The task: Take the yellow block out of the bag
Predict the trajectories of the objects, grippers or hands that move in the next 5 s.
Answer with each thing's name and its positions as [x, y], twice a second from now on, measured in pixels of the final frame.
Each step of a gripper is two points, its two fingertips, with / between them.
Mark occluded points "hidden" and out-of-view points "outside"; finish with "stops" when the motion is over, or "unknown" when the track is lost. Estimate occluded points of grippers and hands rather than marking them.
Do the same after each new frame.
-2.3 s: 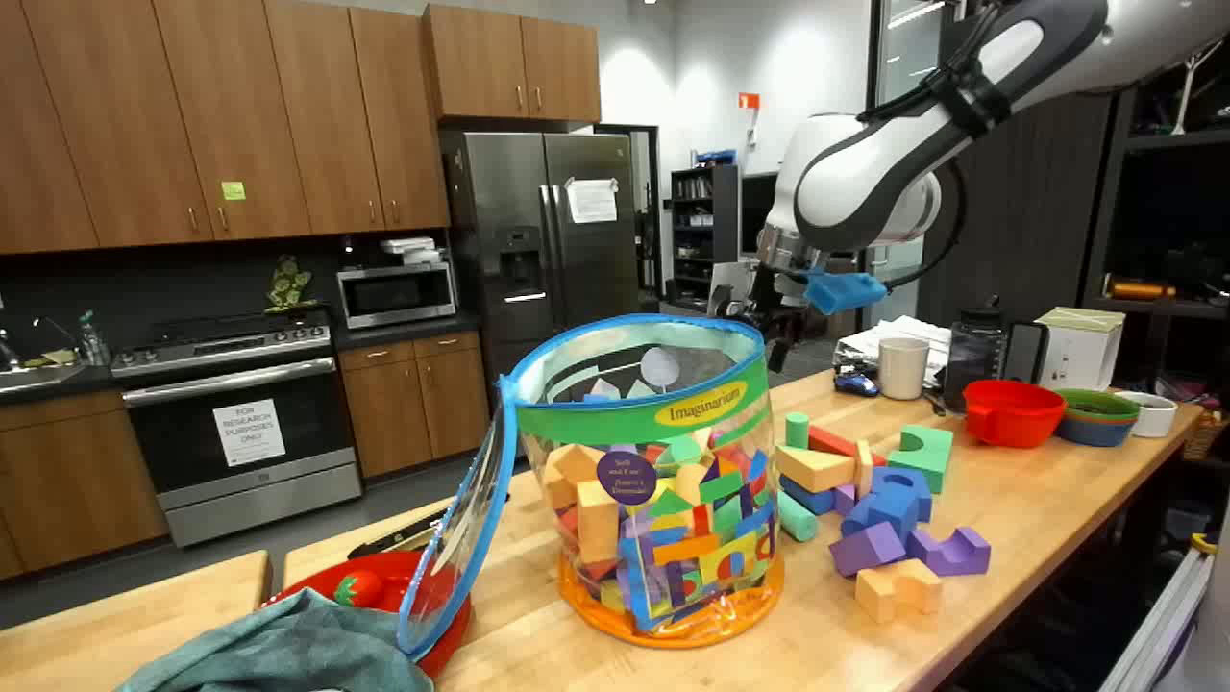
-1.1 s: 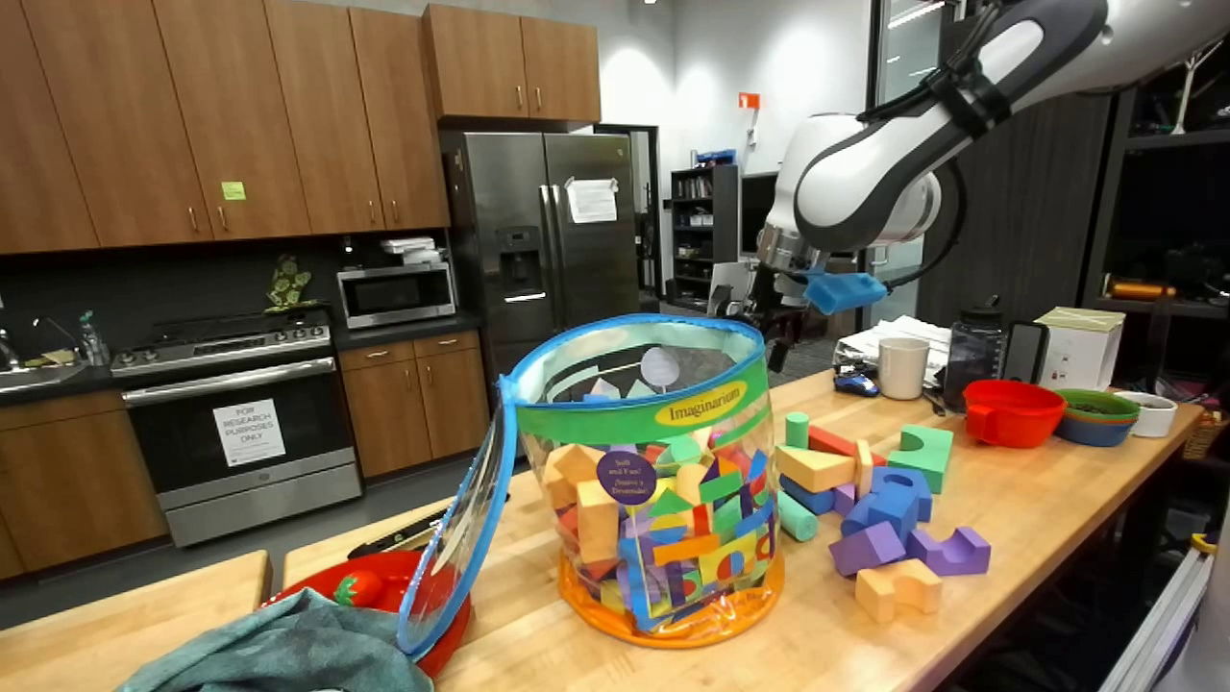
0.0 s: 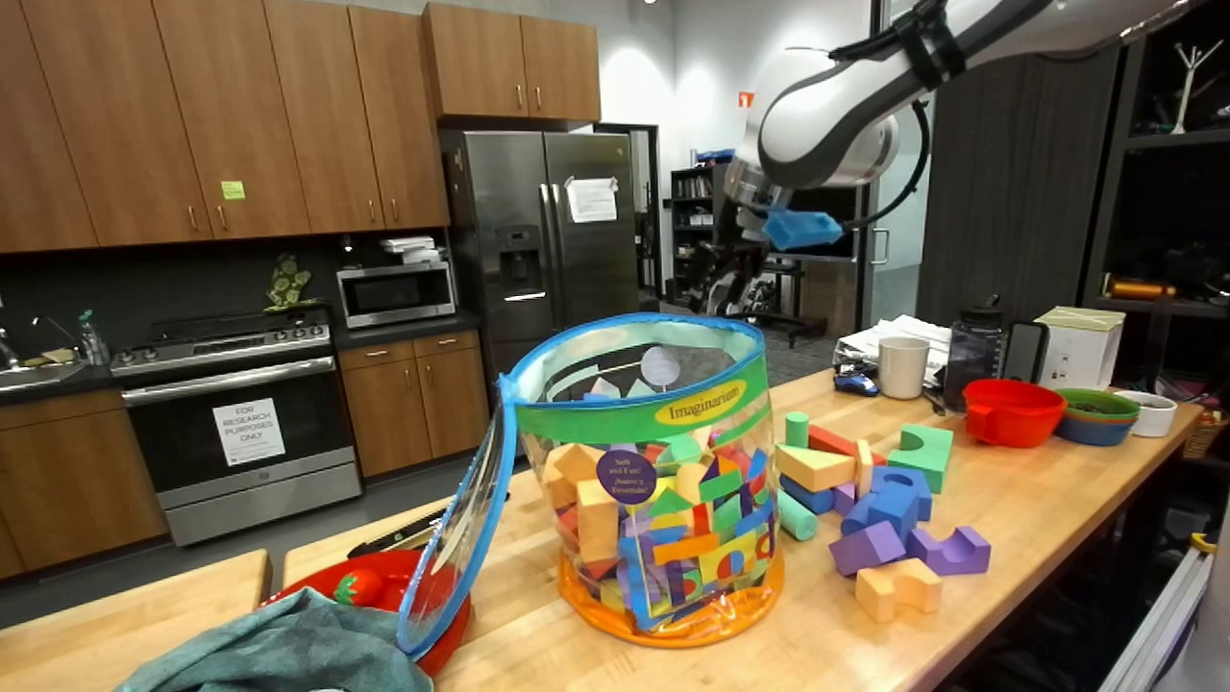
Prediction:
gripper: [730, 303]/[695, 312] [673, 205]/[639, 210] [674, 213]/[640, 219] [674, 211]/[639, 214] [681, 214]/[646, 206] [703, 276]/[662, 260] [706, 288]/[666, 274] [700, 283]/[673, 281] [648, 282]/[630, 281] [634, 324]/[619, 331] [657, 366]/[647, 387]

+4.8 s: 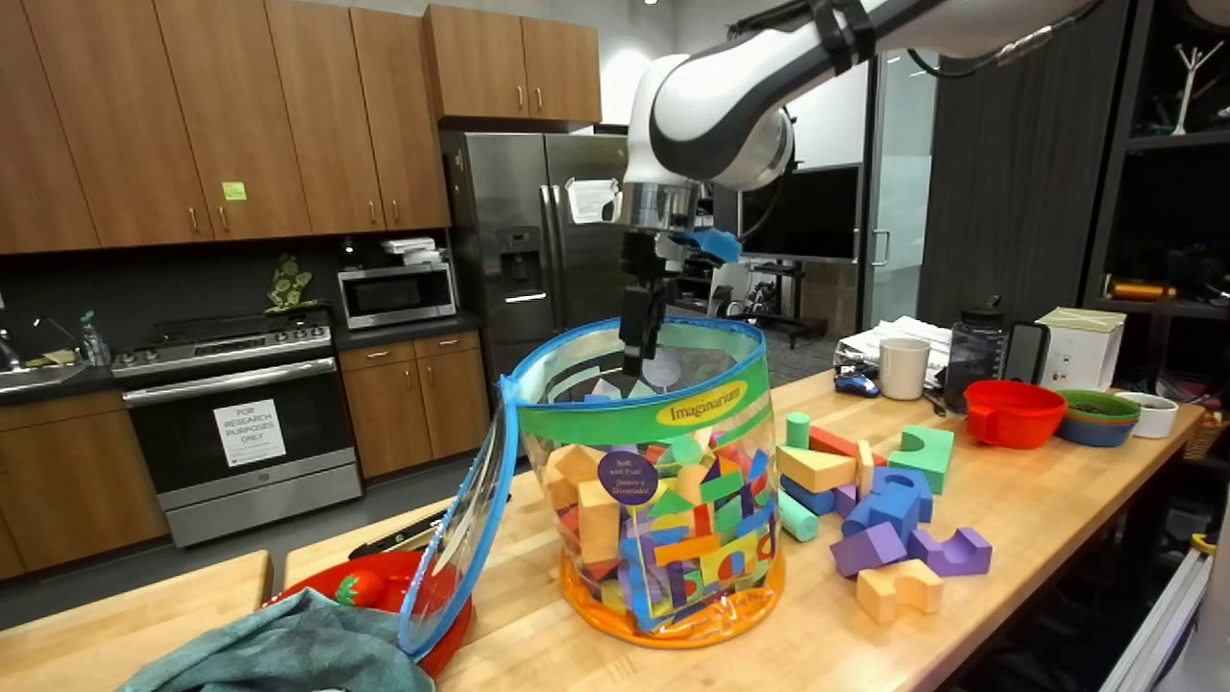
gripper: [646, 358]/[633, 374] [660, 363]/[652, 385] [651, 378]/[647, 401] [623, 402]/[625, 426] [616, 432]/[613, 453] [589, 422]/[582, 445] [589, 433]/[583, 458] [580, 451]/[565, 478] [572, 457]/[554, 484] [592, 431]/[584, 459] [600, 427]/[593, 453]

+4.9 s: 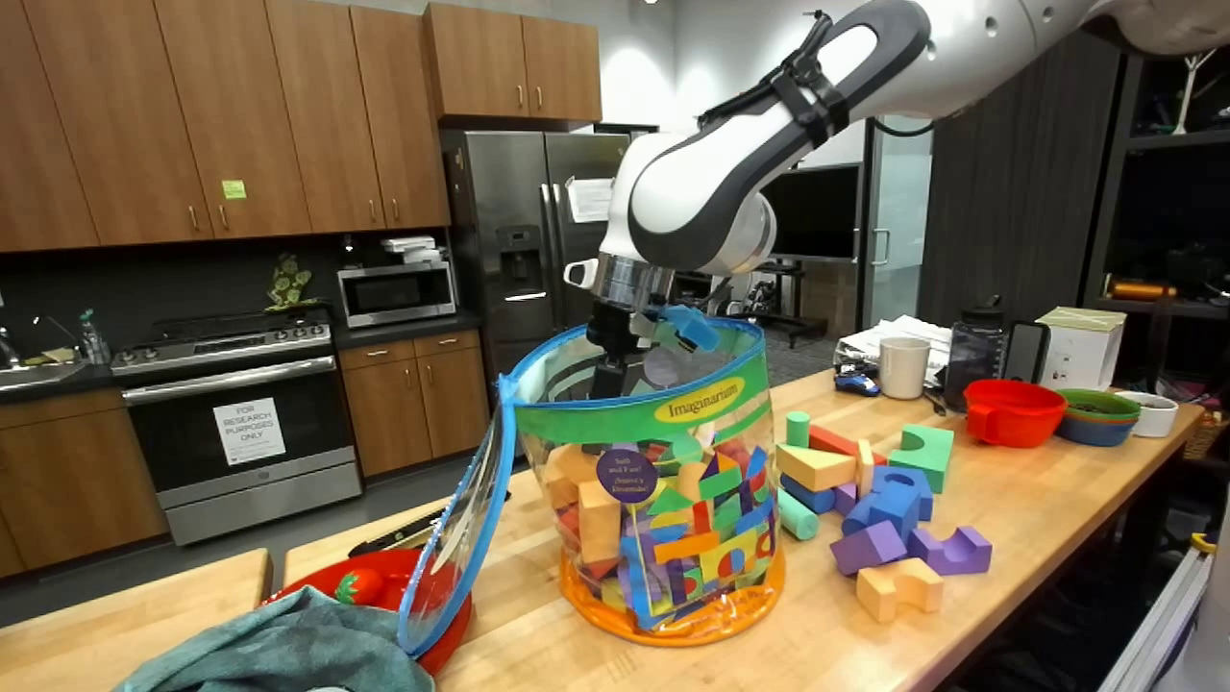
yellow rectangular foam block: [584, 469] [584, 469] [584, 469] [584, 471] [585, 472] [588, 470] [602, 438] [627, 366] [642, 304] [674, 284] [713, 279]
gripper: [599, 426]/[592, 452] [599, 436]/[591, 461] [588, 448]/[575, 472] [593, 454]/[580, 480] [587, 462]/[578, 480] [581, 464]/[576, 473] [592, 446]/[586, 453] [618, 360]/[611, 361] [629, 301]/[623, 300] [663, 278]/[657, 279] [704, 274]/[695, 275]

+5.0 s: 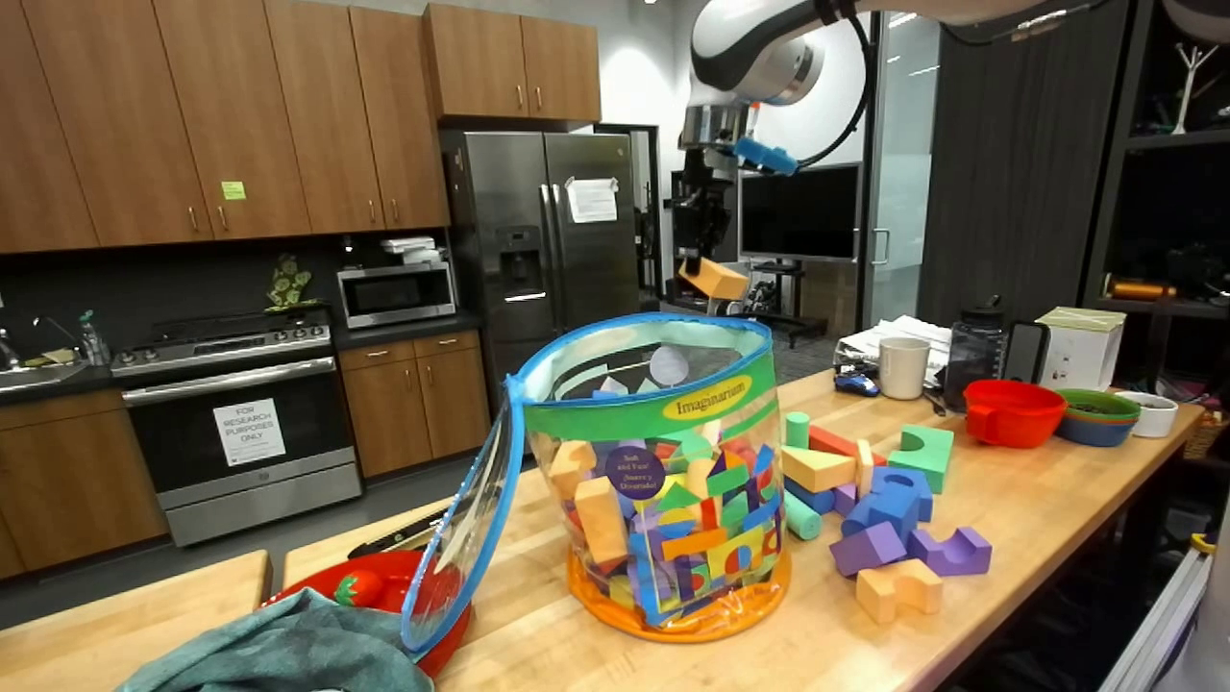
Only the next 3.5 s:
yellow rectangular foam block: [713, 279] [756, 315] [773, 371] [778, 409] [776, 440] [767, 454] hidden hidden
gripper: [704, 274]/[695, 275] [746, 306]/[736, 308] [758, 360]/[748, 364] [769, 399]/[760, 405] [758, 429]/[749, 435] [752, 433]/[741, 443] [764, 409]/[740, 424] [745, 343]/[714, 349]

